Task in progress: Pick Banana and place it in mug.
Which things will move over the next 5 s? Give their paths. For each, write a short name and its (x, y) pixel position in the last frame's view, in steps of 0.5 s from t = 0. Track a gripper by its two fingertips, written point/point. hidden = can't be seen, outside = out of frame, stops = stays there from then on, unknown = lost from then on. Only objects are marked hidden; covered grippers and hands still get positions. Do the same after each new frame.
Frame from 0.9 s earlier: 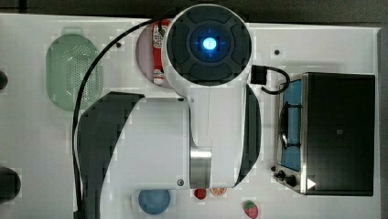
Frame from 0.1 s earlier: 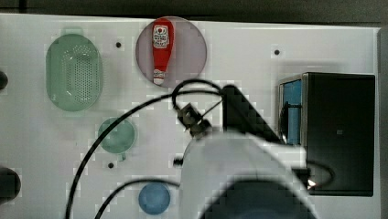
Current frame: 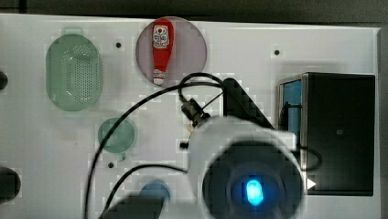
yellow toy banana: (199, 134) (199, 134) hidden hidden (199, 134) (199, 136) (199, 142) (199, 148) hidden hidden hidden
gripper: (225, 149)/(197, 115) (215, 148)/(194, 127) (209, 137)/(186, 122) (215, 142)/(194, 128) (210, 138)/(195, 127) (206, 132)/(195, 125) (212, 135)/(200, 126) (217, 135)/(201, 124) (180, 145)/(166, 136) (111, 154)/(97, 144) (94, 154)/(83, 145)

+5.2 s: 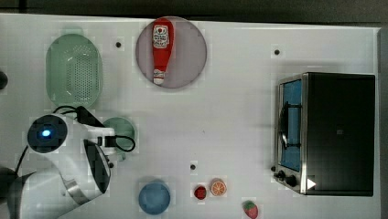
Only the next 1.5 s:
gripper: (101, 154)/(91, 145) (117, 146)/(105, 135) (122, 147)/(103, 128) (129, 149)/(108, 126)

